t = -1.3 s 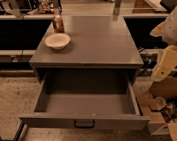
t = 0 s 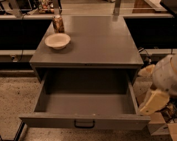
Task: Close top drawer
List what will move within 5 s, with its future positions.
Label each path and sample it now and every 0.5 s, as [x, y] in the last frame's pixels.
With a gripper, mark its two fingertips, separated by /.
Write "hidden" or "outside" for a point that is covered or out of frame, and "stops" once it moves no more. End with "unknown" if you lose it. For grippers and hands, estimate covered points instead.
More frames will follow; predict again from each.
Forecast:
gray drawer with black handle: [85, 101] [85, 101] [85, 101] [85, 101] [85, 101] [85, 101] [85, 101] [85, 99] [86, 94] [86, 89] [86, 84]
robot gripper with yellow fingers: [139, 74]/[139, 112] [126, 103]/[125, 120] [120, 127]/[120, 130] [115, 133]/[115, 136] [111, 135]/[111, 138] [107, 131]/[106, 134] [104, 126]/[103, 129] [102, 120]/[101, 123] [101, 111]/[100, 113] [101, 100]/[101, 103] [103, 91]/[103, 94]

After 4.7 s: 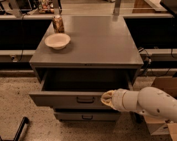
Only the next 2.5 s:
gray drawer with black handle: [86, 87] [86, 82] [86, 81] [86, 80] [86, 78] [86, 78]
robot gripper with yellow fingers: [102, 97]/[101, 100] [104, 90]/[103, 92] [104, 88]/[104, 90] [104, 86]/[104, 89] [104, 83]/[103, 85] [104, 83]/[103, 85]

